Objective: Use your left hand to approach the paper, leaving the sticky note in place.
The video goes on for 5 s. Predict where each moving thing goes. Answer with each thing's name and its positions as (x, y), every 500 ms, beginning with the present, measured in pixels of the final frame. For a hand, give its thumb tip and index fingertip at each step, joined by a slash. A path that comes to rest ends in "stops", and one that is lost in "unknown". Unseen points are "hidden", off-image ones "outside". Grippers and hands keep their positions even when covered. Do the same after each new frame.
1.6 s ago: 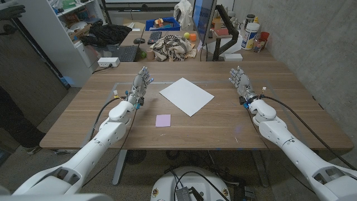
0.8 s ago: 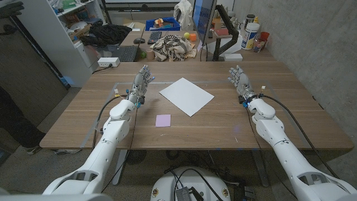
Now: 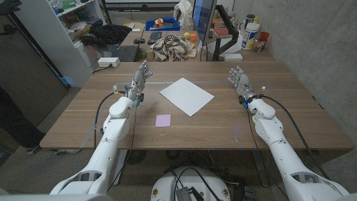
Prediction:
left robot hand: (152, 73)/(146, 61) (152, 71)/(146, 58) (151, 69)/(147, 55) (152, 66)/(149, 52) (155, 63)/(153, 49) (158, 60)/(159, 46) (162, 58)/(165, 44) (166, 57)/(170, 42) (169, 56)/(174, 42) (172, 56)/(177, 43) (176, 56)/(180, 44)

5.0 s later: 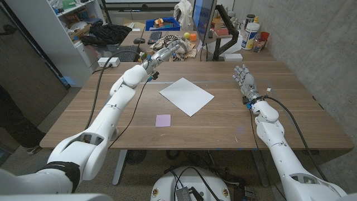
left robot hand: (176, 56)/(180, 44) (180, 57)/(184, 45) (183, 57)/(187, 46) (187, 58)/(190, 48) (190, 60)/(192, 50) (191, 63)/(192, 53) (193, 66)/(193, 56) (193, 68)/(194, 59) (193, 70)/(194, 61) (193, 72)/(195, 64) (194, 75)/(195, 66)

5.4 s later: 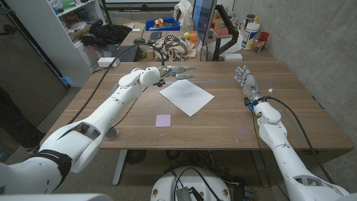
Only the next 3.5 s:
left robot hand: (194, 77)/(196, 68) (194, 79)/(196, 70) (193, 82)/(196, 73) (191, 83)/(194, 75) (190, 85)/(194, 77) (189, 87)/(194, 79) (188, 89)/(193, 81) (186, 91)/(192, 84)

